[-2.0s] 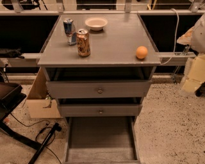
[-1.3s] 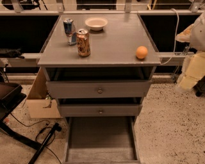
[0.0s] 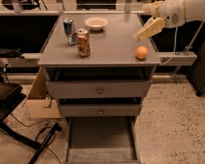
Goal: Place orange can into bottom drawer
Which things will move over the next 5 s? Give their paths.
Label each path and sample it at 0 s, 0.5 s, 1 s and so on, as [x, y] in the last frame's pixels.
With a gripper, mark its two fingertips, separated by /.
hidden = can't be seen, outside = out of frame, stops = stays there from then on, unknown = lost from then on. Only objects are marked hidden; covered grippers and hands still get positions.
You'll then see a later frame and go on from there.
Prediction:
orange soda can: [83, 43] [83, 43] [83, 43] [83, 43] [83, 43] [83, 43] [83, 43] [83, 43] [79, 45] stops
robot gripper: [135, 38]/[143, 7] [132, 38]/[143, 9] [123, 41]/[135, 14] [111, 45]/[123, 20] [99, 48]/[111, 26] [93, 49]/[105, 27] [84, 50]/[95, 27] [78, 49]/[88, 29] [72, 47]/[78, 36] stops

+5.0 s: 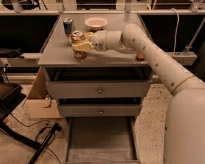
orange soda can: [79, 45] [83, 42] [88, 44] [97, 70] [106, 101] [106, 115] [104, 119] [103, 121] [103, 124] [103, 125] [103, 128]
robot gripper: [72, 46]/[77, 37] [76, 45]/[81, 34] [81, 48]/[86, 34] [91, 75]/[95, 60] [100, 106]/[103, 92] [100, 118]/[104, 106] [98, 122]/[102, 111] [98, 124]/[101, 113] [98, 127]/[101, 117] [99, 128]/[101, 118] [98, 132]/[101, 122]

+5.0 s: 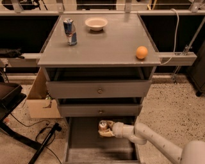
orange soda can: [103, 128] [104, 131] [105, 135] [106, 136] [107, 136] [107, 136] [107, 136] [107, 137] stops
robot gripper: [98, 132]/[101, 122] [100, 135]/[102, 125] [101, 138]/[103, 129] [101, 139]/[104, 129] [102, 139]/[104, 130] [102, 139]/[105, 129] [102, 139]/[105, 129] [103, 145]/[108, 125] [105, 149]/[109, 124] [109, 153]/[109, 125] [113, 158]/[109, 127]

